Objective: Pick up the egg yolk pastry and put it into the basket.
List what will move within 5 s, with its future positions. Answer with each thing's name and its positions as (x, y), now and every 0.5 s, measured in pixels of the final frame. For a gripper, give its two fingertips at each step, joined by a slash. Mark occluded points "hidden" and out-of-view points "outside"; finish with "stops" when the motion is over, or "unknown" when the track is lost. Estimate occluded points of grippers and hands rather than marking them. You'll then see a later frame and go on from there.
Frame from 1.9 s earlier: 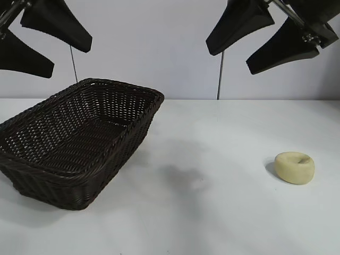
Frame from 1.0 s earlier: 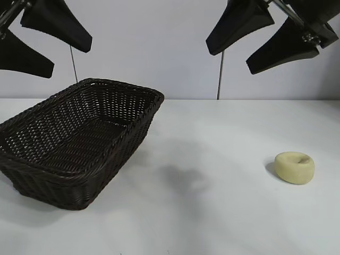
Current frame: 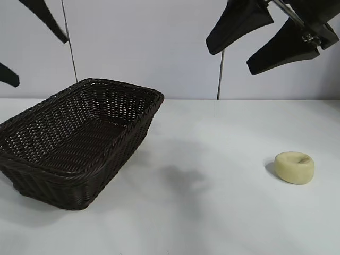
dark brown wicker basket: (79, 142) (79, 142) (79, 142) (79, 142) (79, 142) (86, 142) (90, 142) (98, 126) (116, 124) (143, 127) (141, 135)
left gripper: (66, 41)/(17, 83) (33, 75)/(0, 105) (31, 110)/(0, 140) (34, 123)/(1, 155) (50, 154)/(10, 196) (39, 161)/(24, 178) (36, 158)/(28, 169) (36, 135)/(29, 146) (43, 131)/(33, 138) (69, 129)/(58, 133) (72, 132)/(61, 135)

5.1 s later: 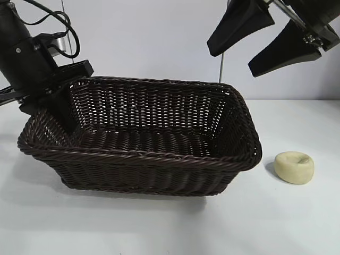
dark brown wicker basket: (140, 136) (137, 143) (139, 154) (140, 158) stops
left gripper: (72, 132)/(61, 135) (70, 137)/(59, 140) (79, 137)/(59, 142) (88, 121)/(54, 130) (82, 89)/(39, 98) (41, 87)/(1, 79) (0, 82)/(0, 74) (1, 74)/(0, 68) outside outside outside

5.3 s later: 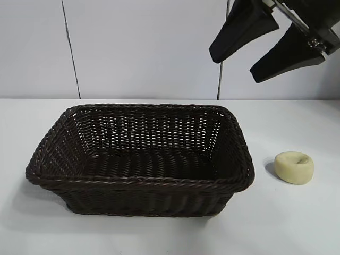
pale yellow egg yolk pastry: (294, 168) (294, 168) (294, 168) (294, 168) (294, 168) (294, 168) (294, 168) (297, 151) (305, 120) (312, 88) (237, 82)
right gripper: (212, 58)/(254, 78) (216, 60)/(259, 82) (258, 60)/(304, 80) (292, 74)/(337, 90) (290, 108)/(333, 123) (281, 139)/(323, 154) (277, 159)/(318, 173) (294, 147)/(312, 149) (303, 115)/(319, 117) (311, 84)/(326, 85) (237, 77)/(252, 77)

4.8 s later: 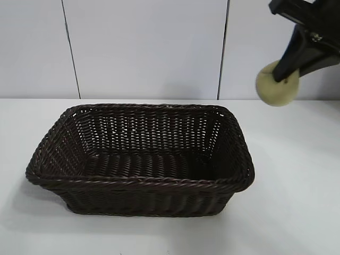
pale yellow egg yolk pastry: (277, 83) (194, 81) (157, 102) (151, 142) (151, 156) (154, 165) stops
right gripper: (277, 79)/(292, 78) (193, 76)/(209, 75) (156, 98)/(171, 98) (150, 139)/(163, 139) (141, 132)/(168, 138) (133, 115)/(175, 121) (192, 101)/(236, 104) (273, 90)/(316, 88) (327, 88)/(339, 88) (326, 86)/(339, 87) outside

